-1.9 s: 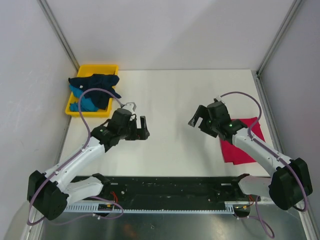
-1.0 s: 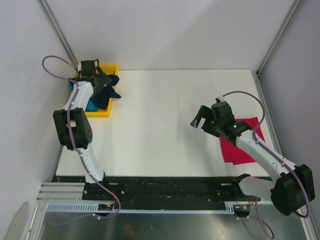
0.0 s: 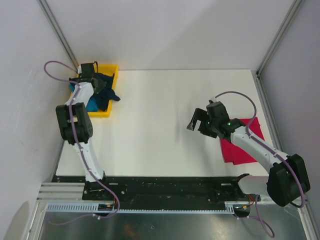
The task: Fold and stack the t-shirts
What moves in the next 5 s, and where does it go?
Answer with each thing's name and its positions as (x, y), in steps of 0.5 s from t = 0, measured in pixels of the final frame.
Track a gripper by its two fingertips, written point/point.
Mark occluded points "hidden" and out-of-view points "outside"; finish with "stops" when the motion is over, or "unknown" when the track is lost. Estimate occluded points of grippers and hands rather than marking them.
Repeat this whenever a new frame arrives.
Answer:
navy t-shirt: (99, 89) (101, 69) (149, 79) (161, 114) (161, 114) (161, 114) (161, 114) (173, 117) (184, 119) (183, 117) (177, 113)
robot's left gripper: (103, 87)/(103, 87) (100, 54)/(100, 54) (138, 62)/(138, 62) (144, 108)/(157, 104) (136, 134)/(149, 130) (137, 144)/(150, 142) (138, 147)/(151, 145) (150, 144)/(161, 142) (164, 139)/(174, 137) (161, 127)/(161, 127) (131, 105)/(131, 105)
robot's right gripper: (188, 128)/(202, 133) (187, 125)/(201, 130) (190, 123)/(204, 128) (191, 127)/(206, 132) (190, 122)/(204, 126) (186, 111)/(198, 114) (186, 111)/(189, 112) (195, 115)/(195, 115) (203, 112)/(203, 112) (212, 110)/(212, 110) (228, 107)/(228, 107)

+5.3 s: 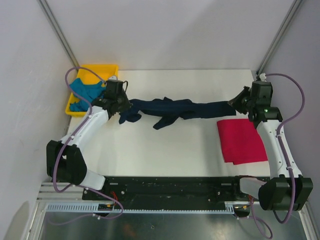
navy t-shirt: (174, 110) (175, 71) (172, 93) (169, 112) (169, 112) (169, 112) (166, 113) (163, 118) (161, 124) stops
robot's left gripper: (129, 105)/(129, 105) (122, 39)/(122, 39) (125, 82)/(125, 82) (119, 132)/(127, 127) (111, 132)/(115, 128) (107, 134)/(111, 130) (109, 134)/(109, 134) (93, 144)/(93, 144) (91, 148)/(91, 148) (88, 147)/(88, 147) (87, 147)/(87, 147)
robot's right gripper: (229, 102)/(229, 102) (240, 50)/(240, 50) (233, 105)/(233, 105) (212, 146)/(212, 146) (213, 146)/(213, 146) (214, 144)/(214, 144) (213, 144)/(213, 144) (200, 157)/(200, 157) (192, 165)/(194, 165) (191, 155)/(194, 155) (218, 139)/(220, 141)

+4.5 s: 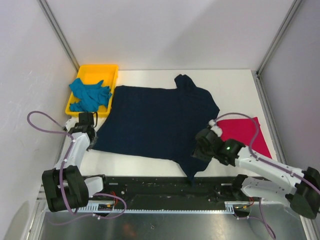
navy t-shirt: (161, 125) (161, 125) (161, 125) (161, 125) (162, 127) (162, 127) (162, 127) (162, 125) (162, 122) (162, 120) (163, 119)
robot's left gripper: (88, 147)/(88, 147) (87, 147)/(87, 147) (87, 147)/(87, 147) (87, 147)/(87, 147) (87, 148)/(87, 148) (88, 148)/(88, 148) (88, 148)/(88, 148) (89, 149)/(89, 149) (89, 138)/(89, 138) (97, 129)/(97, 129) (101, 122)/(101, 122)
robot's right gripper: (192, 154)/(194, 155) (218, 139)/(220, 141) (213, 138)/(215, 139) (215, 144)/(217, 145) (212, 145)/(217, 149) (191, 171)/(199, 170) (181, 174)/(192, 170) (185, 178)/(187, 177) (193, 149)/(193, 149) (196, 136)/(196, 136) (200, 132)/(200, 132)

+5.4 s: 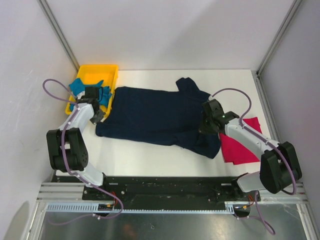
navy t-shirt: (163, 118) (163, 118) (163, 118) (163, 118) (163, 118) (164, 118) (165, 118) (166, 119) (166, 119) (156, 125) (154, 125)
robot's left gripper: (98, 121)/(98, 121) (98, 118)/(98, 118) (104, 118)/(104, 118) (105, 116)/(105, 116) (105, 114)/(112, 109) (117, 122)/(123, 119) (121, 129)/(127, 125) (120, 130)/(126, 127) (118, 131)/(124, 128) (101, 141)/(107, 136) (99, 143)/(105, 138)
robot's right gripper: (201, 131)/(201, 131) (200, 133)/(200, 133) (202, 132)/(202, 132) (203, 130)/(206, 130) (204, 128)/(213, 131) (206, 146)/(214, 150) (214, 149)/(214, 149) (219, 150)/(220, 150) (212, 137)/(218, 139) (203, 138)/(208, 140) (203, 145)/(207, 146)

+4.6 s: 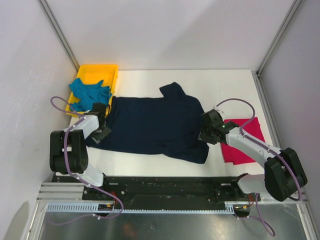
robot's left gripper: (99, 142)/(105, 137) (99, 143)/(105, 138) (99, 143)/(105, 138) (99, 144)/(105, 139) (99, 144)/(105, 139) (98, 143)/(106, 137) (113, 132)/(123, 127) (156, 143)/(165, 143) (171, 151)/(178, 153) (175, 152)/(178, 152) (175, 147)/(175, 147)
robot's right gripper: (200, 138)/(205, 140) (206, 149)/(209, 151) (207, 151)/(209, 152) (212, 147)/(214, 148) (200, 151)/(204, 152) (197, 138)/(203, 139) (195, 134)/(201, 135) (196, 134)/(196, 134) stops

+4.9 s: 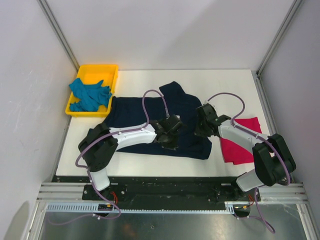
navy t-shirt: (154, 125) (154, 125) (154, 125) (154, 125) (154, 125) (155, 125) (158, 125) (163, 127) (162, 127) (162, 130) (162, 130)
robot's left gripper: (175, 149)/(175, 149) (170, 137)/(170, 137) (167, 134)/(167, 134) (161, 134)/(164, 134) (145, 130)/(150, 129) (138, 139)/(140, 138) (130, 140)/(133, 138) (117, 143)/(121, 140) (113, 144)/(116, 141) (109, 149)/(113, 145) (102, 140)/(106, 136)
robot's right gripper: (196, 134)/(196, 134) (194, 127)/(194, 127) (189, 118)/(189, 118) (190, 118)/(192, 119) (190, 122)/(195, 124) (198, 148)/(202, 149) (212, 149)/(214, 152) (215, 148)/(218, 151) (200, 149)/(203, 151) (203, 155)/(206, 156) (202, 142)/(206, 143)

